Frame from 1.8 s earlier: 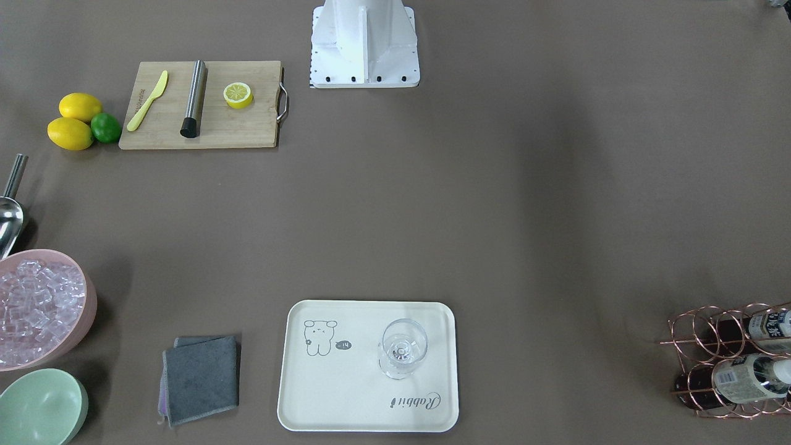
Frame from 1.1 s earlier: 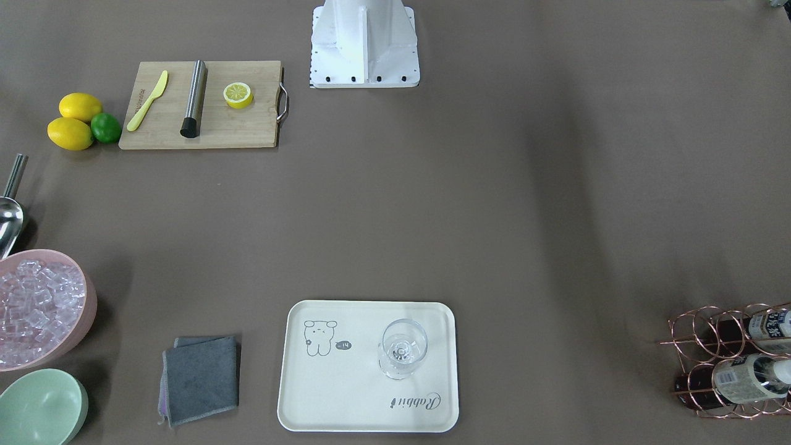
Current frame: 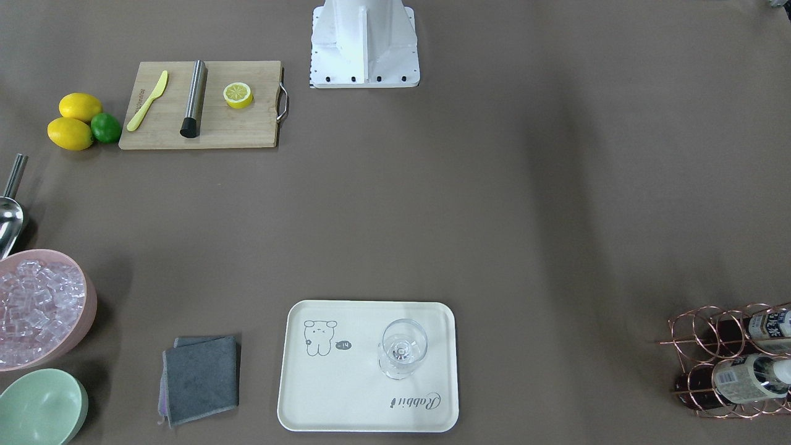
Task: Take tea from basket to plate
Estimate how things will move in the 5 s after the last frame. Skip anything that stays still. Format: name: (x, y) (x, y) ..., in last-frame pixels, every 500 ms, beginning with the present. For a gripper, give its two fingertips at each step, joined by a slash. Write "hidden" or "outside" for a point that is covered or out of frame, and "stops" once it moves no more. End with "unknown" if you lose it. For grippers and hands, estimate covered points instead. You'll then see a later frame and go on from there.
left gripper: outside outside outside outside outside (161, 166)/(122, 211) (172, 160)/(138, 208) (191, 149)/(165, 201) (211, 139)/(192, 194) (238, 129)/(225, 178) (256, 124)/(246, 169)

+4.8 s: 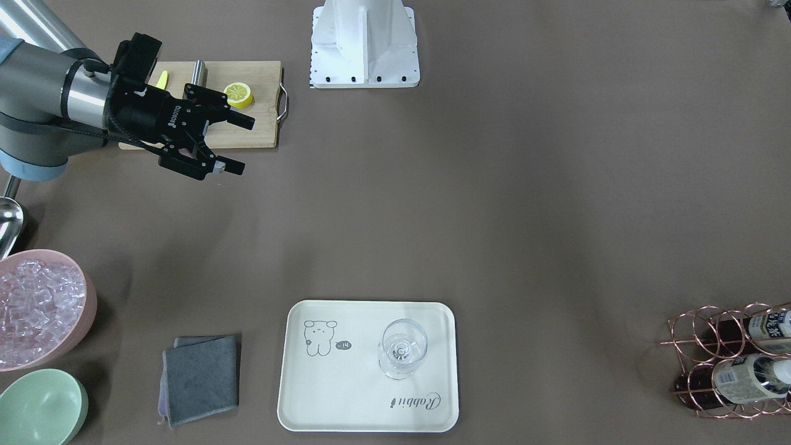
copper wire bottle basket: (742, 361) (742, 353) (743, 344) (743, 336) (629, 251) (517, 173) (439, 157) (376, 148) (379, 164) (379, 176) (374, 179)
tea bottle with white cap: (737, 381) (739, 377) (741, 374) (742, 370) (608, 282) (479, 201) (395, 183) (328, 171) (331, 187) (332, 198) (326, 199)
tea bottle with white cap: (759, 331) (761, 323) (763, 315) (764, 306) (643, 221) (526, 143) (443, 131) (377, 124) (379, 141) (380, 154) (376, 155)
tea bottle with white cap: hidden hidden hidden hidden hidden (585, 195) (499, 178) (430, 167) (432, 183) (431, 196) (425, 201)
left gripper: (253, 124)/(243, 168) (260, 125)/(250, 170) (266, 126)/(256, 172) (272, 127)/(262, 174) (272, 125)/(262, 173) (272, 124)/(262, 172) (271, 124)/(261, 172) (271, 124)/(261, 172) (271, 126)/(262, 173) (273, 129)/(264, 176) (281, 137)/(270, 184)
right gripper: outside outside outside outside outside (606, 128)/(597, 114) (485, 109)/(480, 95) (387, 97)/(386, 83) (383, 116)/(383, 101) (381, 129)/(381, 114) (382, 130)/(382, 115)

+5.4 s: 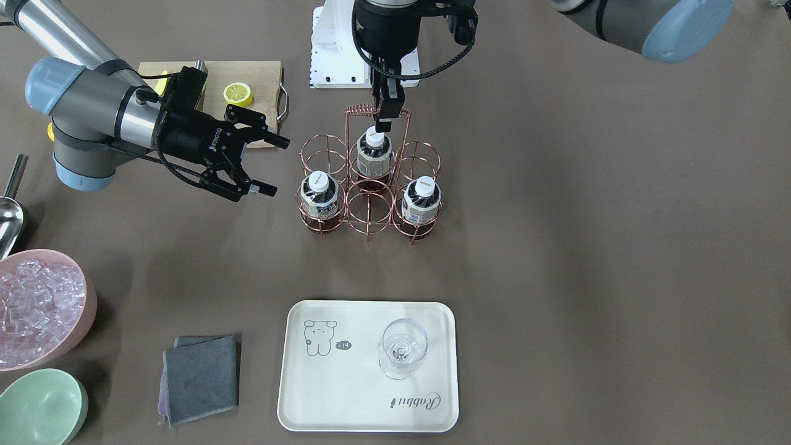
copper wire bottle basket: (370, 182) (370, 182) (370, 182) (370, 182) (371, 182) (369, 182) (369, 183) (369, 182) (369, 182) (475, 233) (602, 294)
tea bottle with white cap: (320, 200) (320, 200) (320, 200) (320, 198) (321, 195) (319, 196) (307, 199) (289, 203) (270, 207) (278, 248) (292, 297)
tea bottle with white cap: (373, 157) (373, 157) (373, 157) (374, 157) (375, 157) (374, 158) (373, 158) (374, 158) (375, 158) (485, 208) (616, 267)
left gripper: (288, 143)/(276, 190) (302, 153)/(288, 202) (316, 158)/(303, 208) (330, 157)/(318, 202) (336, 161)/(329, 189) (336, 162)/(330, 184) (324, 163)/(316, 186) (303, 165)/(292, 189) (283, 167)/(268, 192) (292, 214)/(275, 239) (308, 271)/(288, 294)
right gripper: (383, 131)/(383, 116) (384, 132)/(384, 117) (385, 133)/(385, 118) (386, 134)/(386, 119) (387, 134)/(387, 120) (388, 135)/(388, 121) (391, 135)/(391, 120) (395, 132)/(395, 118) (400, 130)/(400, 115) outside outside

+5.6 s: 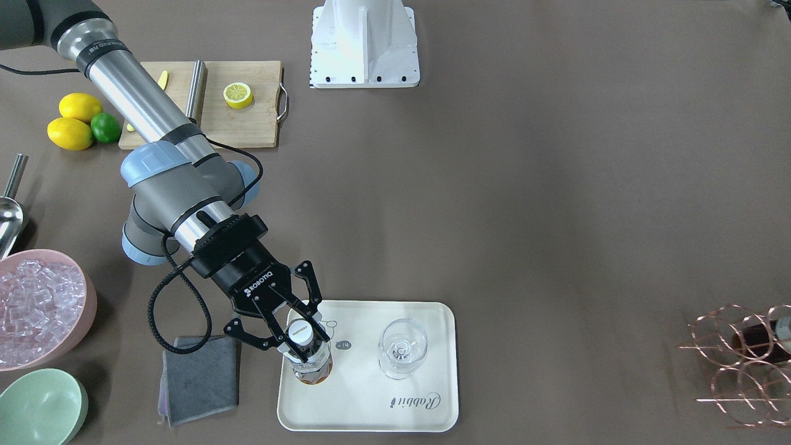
copper wire bottle basket: (749, 365) (757, 369) (765, 374) (763, 374) (752, 372) (741, 369) stops
tea bottle with white cap: (308, 354) (314, 347) (321, 340) (322, 339) (317, 341) stops
tea bottle with white cap: (769, 336) (776, 340) (783, 344) (781, 343) (771, 338) (761, 333) stops
left gripper: (326, 337)/(303, 358) (332, 330)/(310, 349) (338, 322)/(318, 340) (341, 316)/(315, 340) (342, 310)/(302, 346) (342, 305)/(290, 352) (320, 309)/(263, 365) (263, 288)/(205, 335) (196, 257)/(137, 290) (130, 227)/(70, 246) outside

